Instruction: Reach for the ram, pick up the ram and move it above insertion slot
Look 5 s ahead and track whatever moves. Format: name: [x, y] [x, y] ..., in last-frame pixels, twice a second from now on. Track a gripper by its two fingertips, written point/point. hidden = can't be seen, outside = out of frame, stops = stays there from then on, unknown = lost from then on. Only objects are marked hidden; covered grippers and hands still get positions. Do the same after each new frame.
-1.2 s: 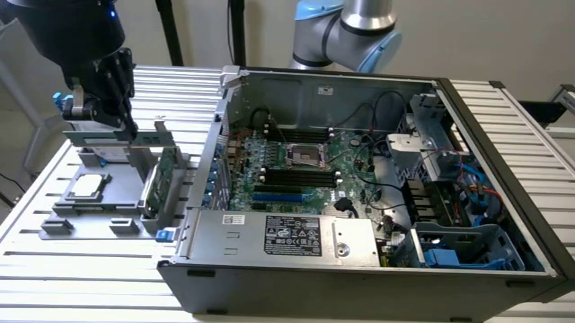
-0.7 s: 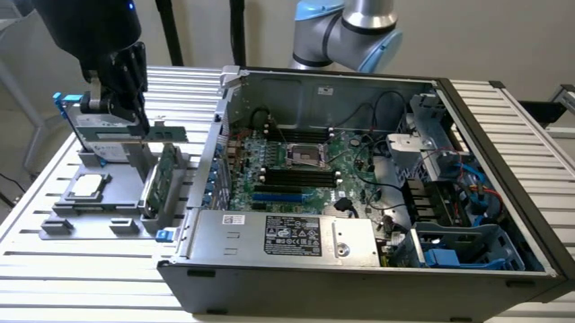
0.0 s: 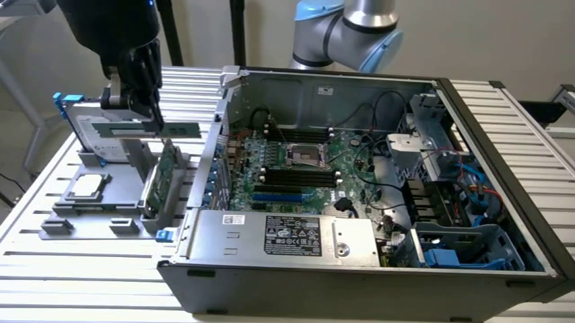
green RAM module: [147, 130] [158, 128] [168, 125] [179, 123] [195, 120] [211, 117] [227, 116] [243, 116] [259, 116] [272, 115] [280, 113]
gripper: [163, 129]/[163, 130] [174, 126]/[173, 127] [184, 123]/[184, 125] [196, 121]/[195, 123] [210, 119]/[210, 121] [225, 116]/[225, 118] [242, 114]/[242, 116] [258, 114]/[258, 115] [274, 115]/[274, 117] [287, 115]/[287, 116] [295, 112]/[295, 114]

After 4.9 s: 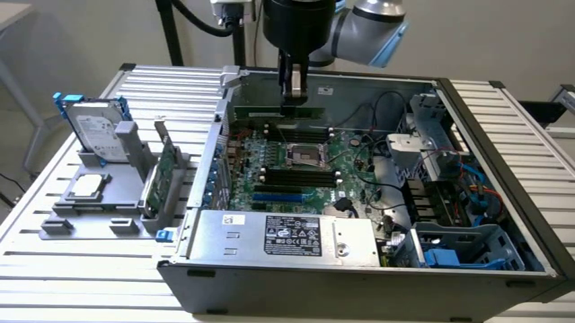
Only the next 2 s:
green RAM module: [279, 113] [284, 111] [288, 109] [292, 107] [296, 105]
gripper: [293, 113]/[294, 114] [298, 111]/[298, 113] [302, 110]/[302, 111] [304, 107]/[305, 109] [308, 105]/[309, 106]

